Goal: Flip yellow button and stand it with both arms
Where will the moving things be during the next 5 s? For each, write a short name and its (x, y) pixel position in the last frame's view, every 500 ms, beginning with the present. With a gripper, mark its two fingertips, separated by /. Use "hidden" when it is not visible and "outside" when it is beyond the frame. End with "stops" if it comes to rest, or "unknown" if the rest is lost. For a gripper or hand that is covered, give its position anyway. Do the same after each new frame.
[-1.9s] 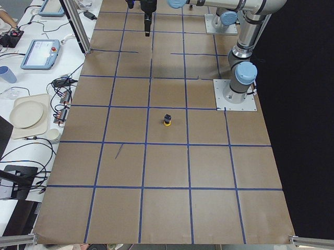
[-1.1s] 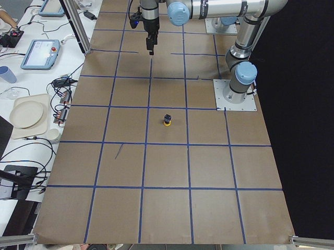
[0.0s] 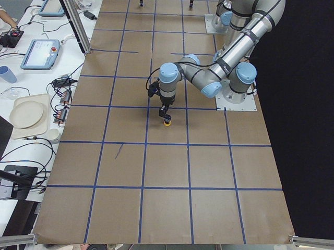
yellow and black push button: (168, 120) (168, 120) (168, 120) (167, 120) (165, 106) (160, 72) (156, 37) hidden hidden hidden hidden
robot's left gripper: (165, 117)/(171, 105) (165, 121)/(171, 110) (165, 122)/(171, 112) (166, 122)/(170, 116) (166, 118)/(168, 114) (163, 89)/(165, 83) (154, 35)/(155, 29) (155, 9)/(155, 3) outside outside outside
robot's right gripper: outside outside outside outside outside (161, 2)/outside outside outside outside outside outside

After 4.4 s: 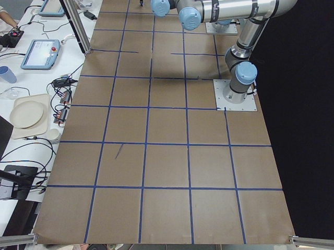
robot's left gripper: outside outside outside outside outside outside outside outside outside outside (154, 3)/outside

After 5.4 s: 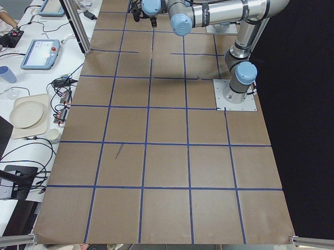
robot's left gripper: (153, 23)/(149, 5) (154, 32)/(153, 18) (156, 42)/(156, 32) (156, 46)/(157, 36) (155, 44)/(157, 34) (155, 42)/(156, 32) (154, 41)/(155, 30) stops
robot's right gripper: outside outside outside (172, 2)/(174, 1) (171, 1)/outside (170, 2)/outside (170, 4)/(169, 1) (170, 6)/(169, 3) stops

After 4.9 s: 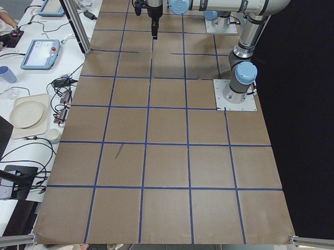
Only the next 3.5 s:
robot's right gripper: (168, 6)/(167, 4) (168, 6)/(167, 2) (167, 2)/outside outside outside outside stops

